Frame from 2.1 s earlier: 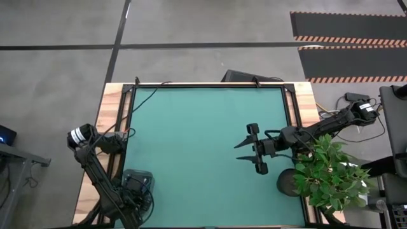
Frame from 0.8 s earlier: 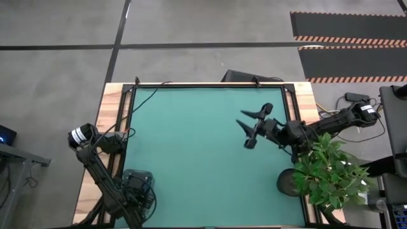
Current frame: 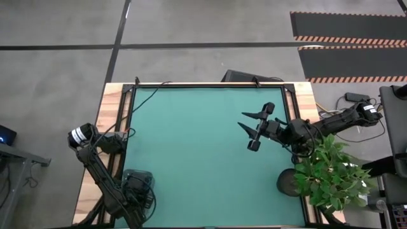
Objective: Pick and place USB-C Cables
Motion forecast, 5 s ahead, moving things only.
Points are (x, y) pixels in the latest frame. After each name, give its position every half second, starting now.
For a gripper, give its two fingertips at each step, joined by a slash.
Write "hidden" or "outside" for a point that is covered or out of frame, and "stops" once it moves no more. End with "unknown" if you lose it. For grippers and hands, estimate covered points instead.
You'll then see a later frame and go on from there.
robot's left gripper: (134, 192)/(137, 193) (133, 197)/(137, 199) (152, 185)/(155, 187) (182, 177)/(183, 181) (197, 154)/(196, 154) (181, 131)/(181, 131) (176, 124)/(176, 124) (176, 121)/(176, 121) (179, 120)/(179, 120) (177, 118)/(177, 118) (171, 118)/(171, 118)
robot's right gripper: (238, 122)/(242, 114) (238, 122)/(241, 114) (238, 127)/(240, 118) (240, 132)/(241, 123) (244, 126)/(246, 117) (255, 109)/(257, 101) (266, 93)/(269, 88) (286, 84)/(287, 81) (279, 93)/(279, 93) (276, 104)/(276, 104) (272, 108)/(272, 108)

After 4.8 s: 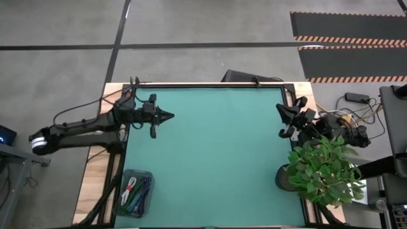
robot's left gripper: (174, 115)/(174, 115) (167, 133)/(167, 133) (161, 141)/(161, 141) (158, 142)/(158, 142) stops
robot's right gripper: (273, 107)/(273, 107) (271, 108)/(271, 108) (271, 109)/(271, 109) (266, 115)/(266, 115) (262, 120)/(262, 120) stops

